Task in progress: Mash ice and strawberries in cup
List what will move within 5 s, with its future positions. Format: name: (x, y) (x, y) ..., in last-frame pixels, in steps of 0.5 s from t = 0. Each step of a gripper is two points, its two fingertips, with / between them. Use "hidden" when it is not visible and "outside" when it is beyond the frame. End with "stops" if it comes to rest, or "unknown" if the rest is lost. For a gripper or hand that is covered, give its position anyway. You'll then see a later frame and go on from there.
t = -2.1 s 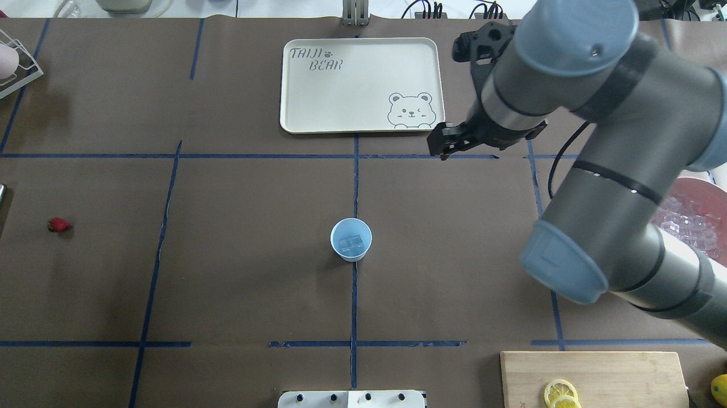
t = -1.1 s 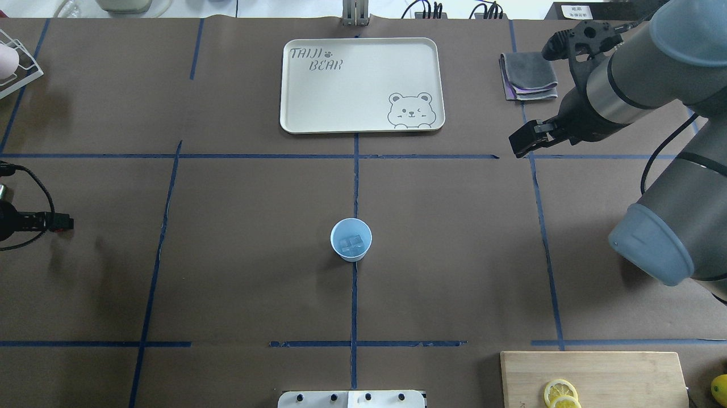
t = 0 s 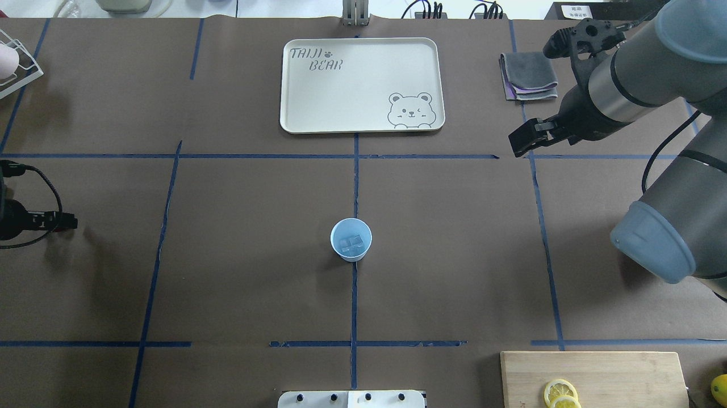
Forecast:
red strawberry: hidden hidden hidden hidden hidden hidden (303, 205) hidden hidden (346, 247) (346, 247)
robot's left gripper: (38, 225)/(75, 224) (43, 226)/(70, 225) (47, 223)/(62, 222) (55, 203)/(70, 201) (137, 169)/(154, 165) (248, 191)/(265, 185) (307, 215)/(324, 210) (333, 228)/(350, 223) (338, 234)/(354, 230) (337, 236)/(362, 229) (315, 232)/(361, 220)
robot's right gripper: (516, 151)/(566, 140) (516, 151)/(565, 140) (516, 150)/(566, 139) (523, 148)/(574, 137) (534, 145)/(585, 135) (537, 147)/(589, 137) (545, 144)/(596, 136) (607, 130)/(658, 120) (688, 117)/outside (726, 119)/outside outside

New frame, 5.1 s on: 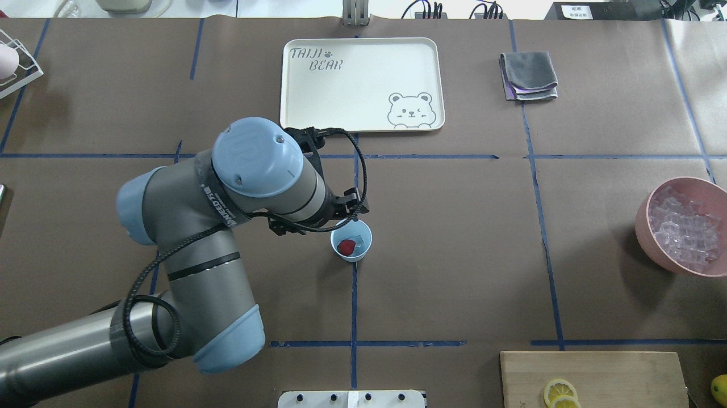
robot's left gripper: (303, 227)/(350, 216) (206, 192)/(256, 190) (69, 164)/(121, 172) outside/(21, 183) outside/(8, 191) outside/(5, 196) outside/(4, 197) outside/(9, 204) outside/(11, 209) outside/(8, 212) outside/(6, 213)

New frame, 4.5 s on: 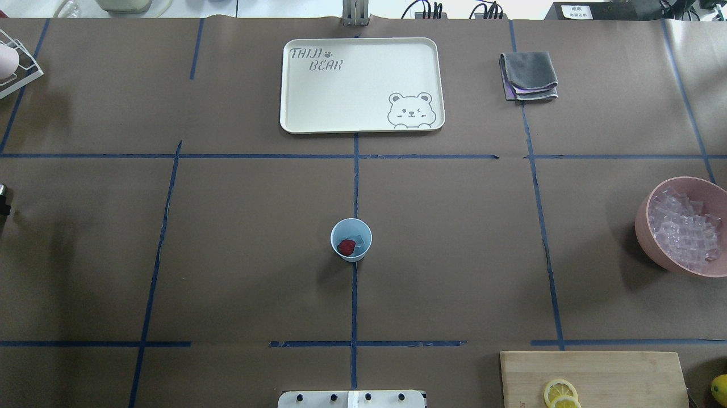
steel muddler with black tip: (0, 213) (0, 213) (2, 215) (5, 209) (19, 159) (49, 109) (93, 101) (137, 92) (231, 163) (294, 213) (310, 212)
robot's left gripper: outside/(8, 212) outside/(6, 213) outside/(0, 213) (7, 195)/(19, 196) (18, 138)/(31, 140) (53, 77)/(65, 82) (65, 40)/(76, 46) (129, 63)/(141, 70) (239, 148)/(253, 157) (291, 195)/(307, 207) (302, 196)/(318, 207)

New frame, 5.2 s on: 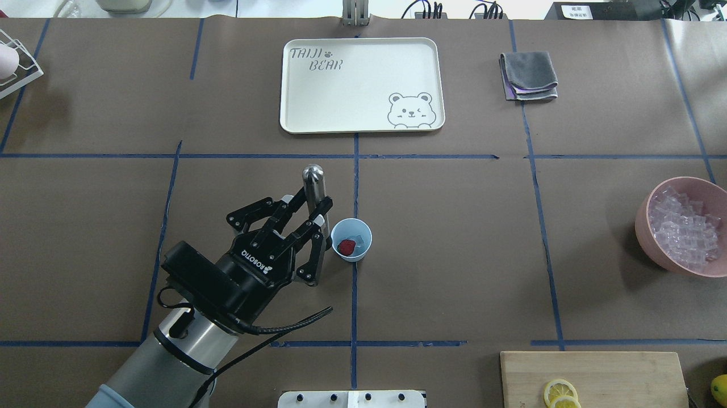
steel muddler with black tip: (318, 209) (328, 199) (339, 190) (343, 181) (344, 184) (344, 195) (344, 206) (344, 210) (344, 212) (346, 209) (348, 182)
robot's left gripper: (314, 187)/(330, 198) (332, 172)/(347, 183) (335, 166)/(348, 176) (342, 158)/(355, 167) (342, 179)/(355, 188) (343, 187)/(355, 196) (341, 187)/(353, 197) (340, 190)/(353, 199) (342, 193)/(354, 201) (344, 191)/(356, 199) (344, 163)/(358, 171)

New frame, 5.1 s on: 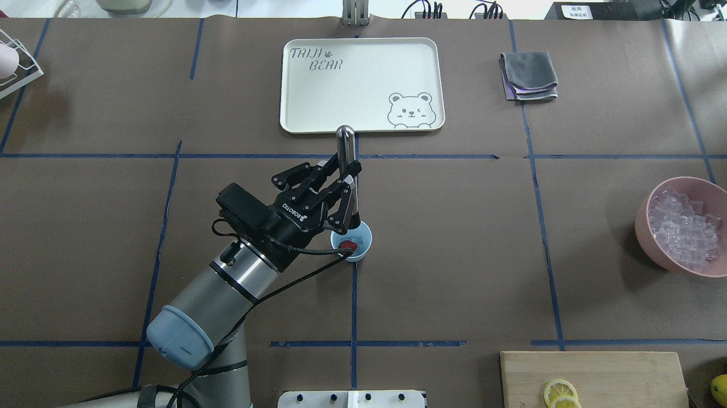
steel muddler with black tip: (349, 177) (312, 133) (238, 114) (150, 120) (70, 150) (38, 183) (19, 200) (7, 207) (0, 211) stops
robot's left gripper: (344, 154)/(357, 162) (308, 108)/(321, 113) (231, 92)/(241, 94) (144, 98)/(154, 96) (74, 131)/(83, 128) (44, 165)/(54, 162) (17, 191)/(28, 190) (1, 201)/(12, 201) outside/(4, 204) outside/(2, 205) outside/(10, 204)

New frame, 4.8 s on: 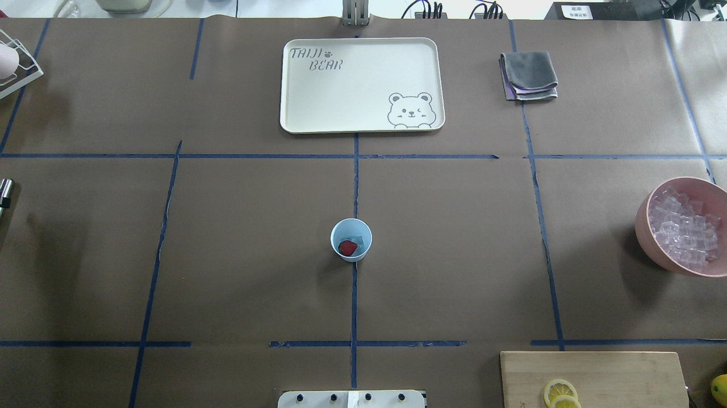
robot's left gripper: outside/(7, 205) outside/(11, 203) outside outside outside outside stops

